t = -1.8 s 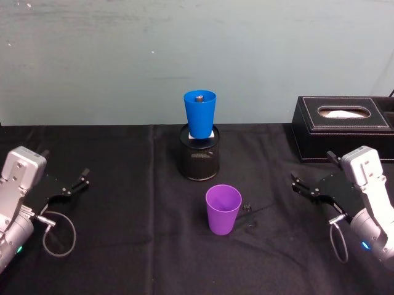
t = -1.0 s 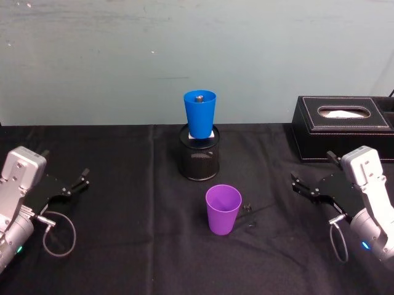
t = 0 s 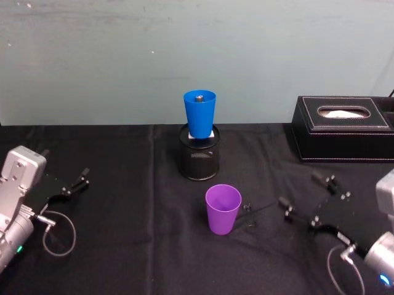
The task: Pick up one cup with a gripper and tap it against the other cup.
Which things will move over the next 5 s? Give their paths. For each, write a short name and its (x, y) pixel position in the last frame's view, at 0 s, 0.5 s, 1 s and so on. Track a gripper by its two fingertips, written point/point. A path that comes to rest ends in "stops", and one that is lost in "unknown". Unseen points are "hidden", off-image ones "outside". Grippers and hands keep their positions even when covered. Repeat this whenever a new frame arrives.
purple cup: (223, 209) (223, 209) (223, 209) (223, 209) (223, 209) (222, 208) (222, 203) (224, 180) (219, 168) stops
robot's right gripper: (283, 197)/(314, 173) (246, 233)/(272, 206) (222, 226)/(249, 199) (208, 216)/(235, 192) (200, 211)/(228, 187) (202, 209)/(227, 188) (206, 205)/(226, 186) (205, 175)/(227, 157) (199, 164)/(221, 146) stops

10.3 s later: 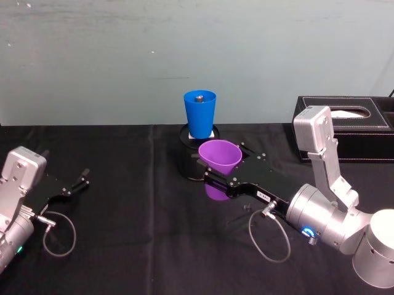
purple cup: (219, 169) (217, 155) (207, 136) (207, 127) (206, 118) (206, 112) (206, 111) (207, 106) (206, 101) stops
blue cup: (200, 114) (200, 114) (200, 114) (200, 114) (200, 109) (199, 108) (199, 108) (199, 106) (196, 105) (183, 110) (186, 109)
robot's right gripper: (199, 165)/(222, 146) (197, 151)/(220, 134) (189, 129)/(212, 118) (189, 119)/(212, 109) (189, 110)/(212, 100) (189, 104)/(212, 94) (188, 102)/(212, 92) (189, 98)/(213, 88) (188, 93)/(212, 83) stops

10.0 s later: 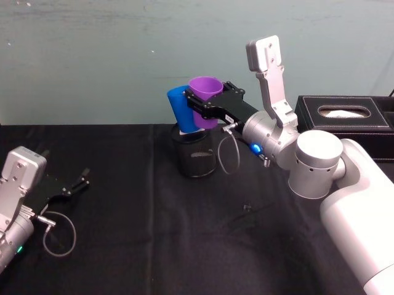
purple cup: (206, 102) (206, 102) (206, 102) (206, 102) (206, 102) (208, 109) (221, 123) (228, 157) (225, 191) (223, 200) (222, 204)
blue cup: (186, 109) (186, 109) (186, 109) (186, 109) (186, 109) (189, 111) (199, 114) stops
robot's right gripper: (188, 94)/(212, 84) (188, 94)/(212, 84) (188, 94)/(212, 84) (188, 94)/(212, 84) (188, 94)/(212, 84) (190, 100)/(214, 90) (205, 113)/(228, 102) (210, 152)/(233, 139) (207, 186)/(228, 171) (205, 199)/(226, 184) (204, 201)/(225, 186)

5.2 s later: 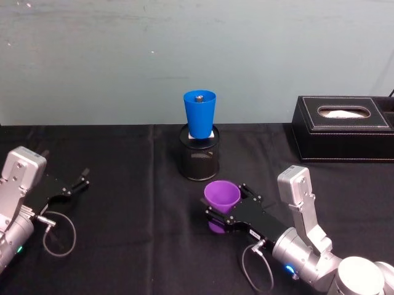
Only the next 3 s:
robot's right gripper: (203, 202)/(226, 185) (201, 199)/(231, 178) (228, 158)/(261, 144) (271, 152)/(309, 150) stops

